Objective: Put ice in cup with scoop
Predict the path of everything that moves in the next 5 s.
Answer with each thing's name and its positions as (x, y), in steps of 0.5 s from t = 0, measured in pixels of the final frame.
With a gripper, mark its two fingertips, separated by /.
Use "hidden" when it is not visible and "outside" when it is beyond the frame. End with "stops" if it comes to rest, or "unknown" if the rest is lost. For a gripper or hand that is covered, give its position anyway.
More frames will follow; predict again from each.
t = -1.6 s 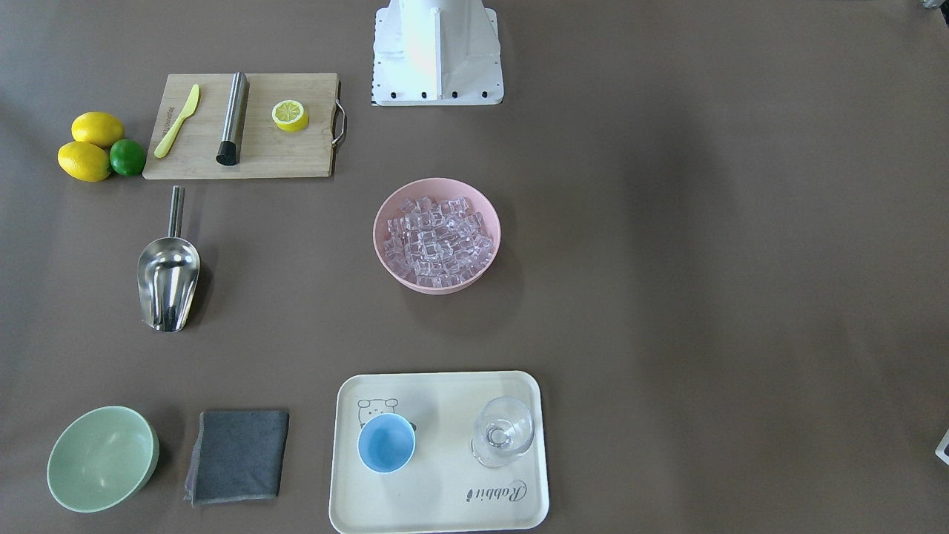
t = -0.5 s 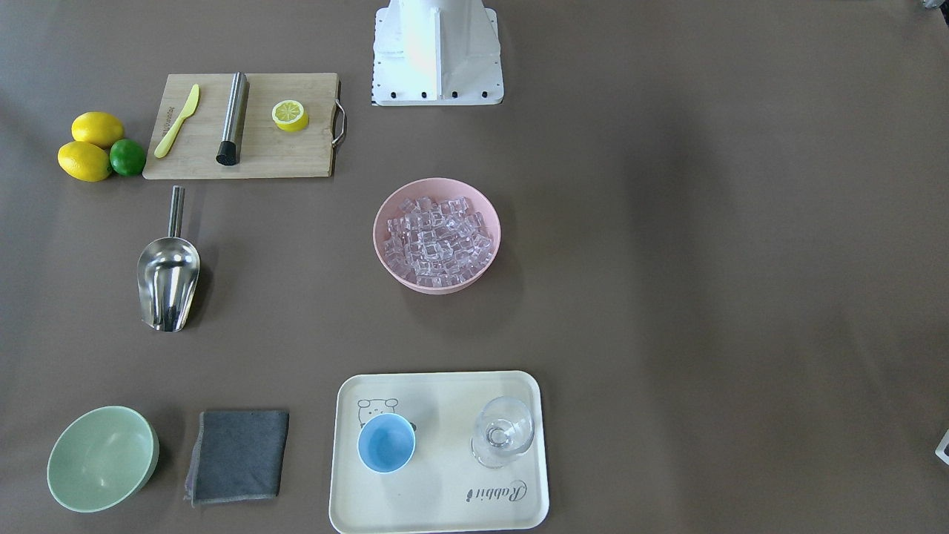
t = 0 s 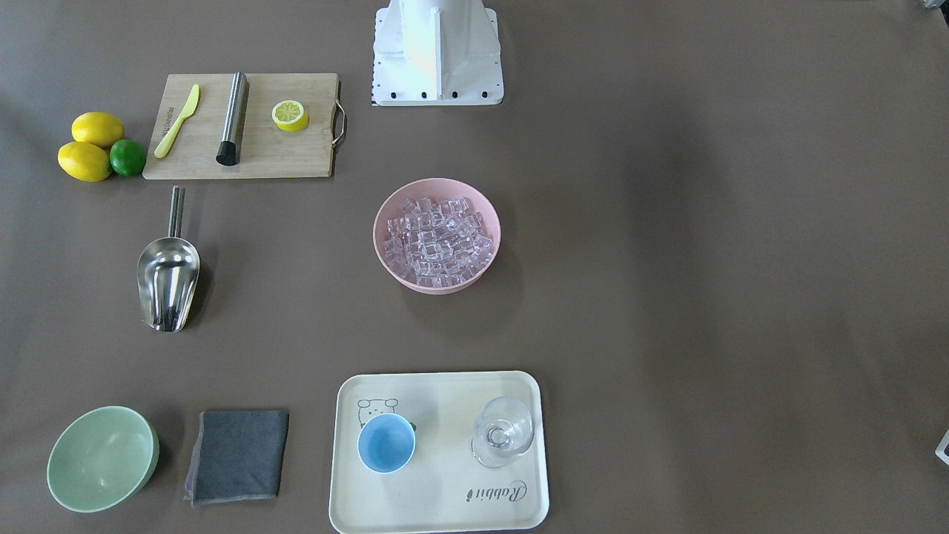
metal ice scoop: (169, 273) (169, 273) (169, 273) (169, 273) (169, 273) (169, 273) (163, 271) (148, 264) (132, 258) (162, 249) (202, 236)
robot's left gripper: outside outside/(925, 185) (912, 205)/(859, 194) (813, 219)/(764, 190) (700, 226)/(665, 185) (624, 220)/(598, 175) (576, 217)/(557, 173) (539, 249)/(522, 208) (512, 268)/(496, 228) (497, 275)/(482, 234) (488, 267)/(474, 225)
robot's right gripper: outside outside (115, 214)/(59, 218) (203, 212)/(152, 213) (209, 212)/(157, 213) (208, 214)/(161, 215) (193, 216)/(177, 216) (179, 208)/(167, 209) (152, 198)/(138, 201) (147, 206)/(134, 214) (143, 211)/(133, 222)

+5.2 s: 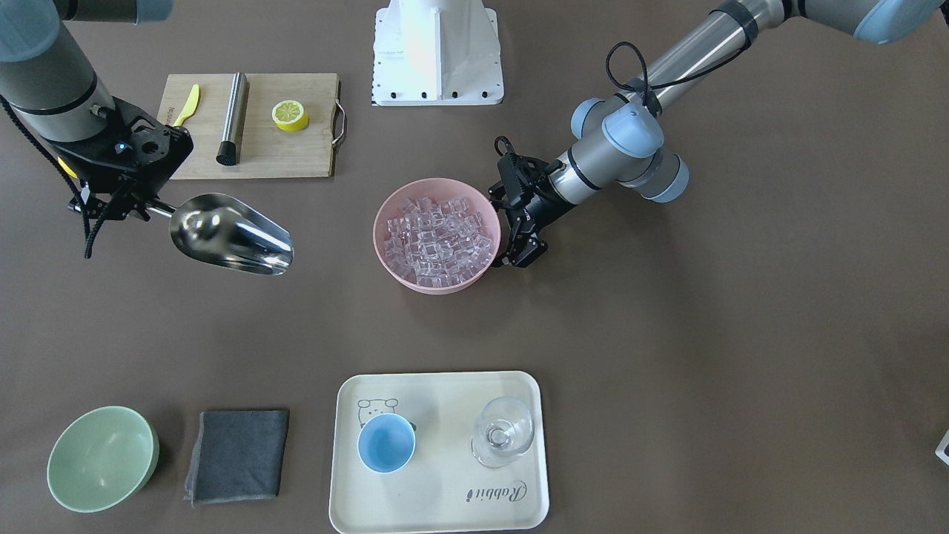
metal ice scoop: (220, 230) (268, 217) (297, 206) (293, 197) (294, 191) (308, 194) (323, 197) (336, 201) (348, 210) (360, 218) (372, 224)
robot's right gripper: (157, 205)/(147, 217) (183, 196)/(177, 209) (225, 185)/(222, 198) (206, 156)/(202, 171) (221, 162)/(218, 177) (249, 159)/(247, 174) (254, 167)/(251, 181) (264, 173)/(261, 186) (272, 183)/(268, 196) (289, 191)/(286, 204) (303, 197)/(300, 209)

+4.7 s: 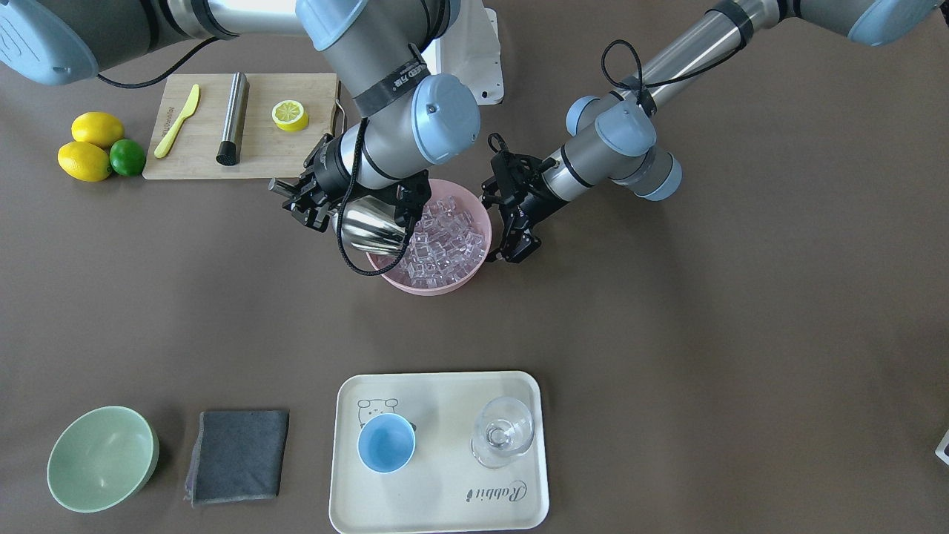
metal ice scoop: (365, 221) (376, 225) (387, 230) (397, 233) (405, 236) (406, 237) (407, 237) (410, 234) (414, 231) (410, 236) (406, 241)
robot's right gripper: (294, 194)/(291, 207) (307, 199)/(304, 211) (323, 209)/(320, 221) (336, 214)/(333, 226) (346, 220)/(343, 231) (344, 216)/(341, 227) (345, 217)/(341, 228) (345, 214)/(341, 225) (350, 213)/(345, 223) (350, 207)/(345, 217) (360, 212)/(352, 222)

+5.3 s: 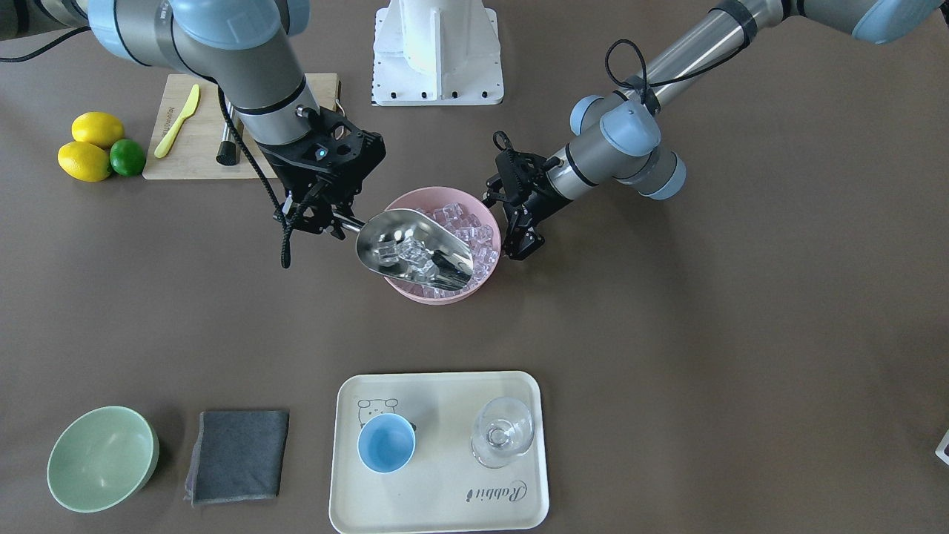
metal ice scoop: (403, 245) (353, 315) (309, 376) (314, 382) (319, 387) (329, 382) (341, 374) (348, 377) (355, 383) (313, 360) (251, 325)
robot's left gripper: (487, 261)/(473, 219) (487, 261)/(473, 219) (487, 261)/(473, 219) (490, 259)/(477, 217) (491, 258)/(478, 216) (493, 258)/(480, 216) (493, 258)/(480, 216) (493, 257)/(480, 215) (505, 251)/(491, 208) (559, 270)/(537, 226) (661, 299)/(620, 262)
robot's right gripper: (351, 226)/(342, 236) (310, 262)/(299, 272) (279, 311)/(266, 321) (272, 322)/(258, 330) (277, 309)/(263, 317) (294, 285)/(280, 293) (299, 284)/(285, 292) (306, 292)/(292, 300) (306, 296)/(291, 304) (297, 294)/(282, 303) (250, 258)/(234, 264)

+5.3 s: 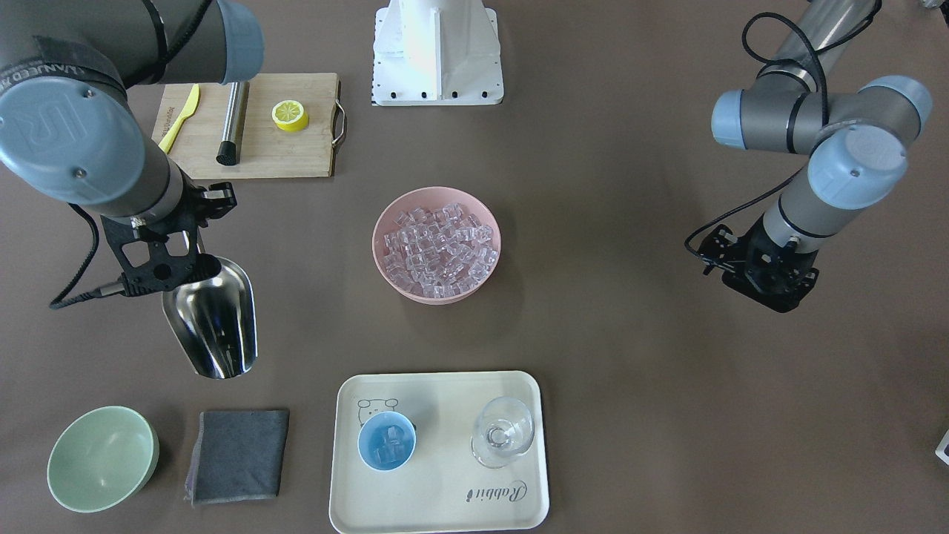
metal ice scoop: (208, 301) (176, 287) (149, 275) (159, 279) (168, 283) (176, 285) (182, 278) stops
robot's left gripper: (739, 299)/(689, 271) (847, 267)/(794, 253) outside/(915, 222) outside outside outside outside stops
robot's right gripper: (202, 218)/(185, 222) (164, 203)/(149, 204) (168, 214)/(154, 215) (182, 237)/(169, 237) (192, 233)/(180, 233) (206, 223)/(193, 222) (214, 217)/(199, 216) (219, 223)/(171, 220) (116, 245)/(52, 251) outside outside

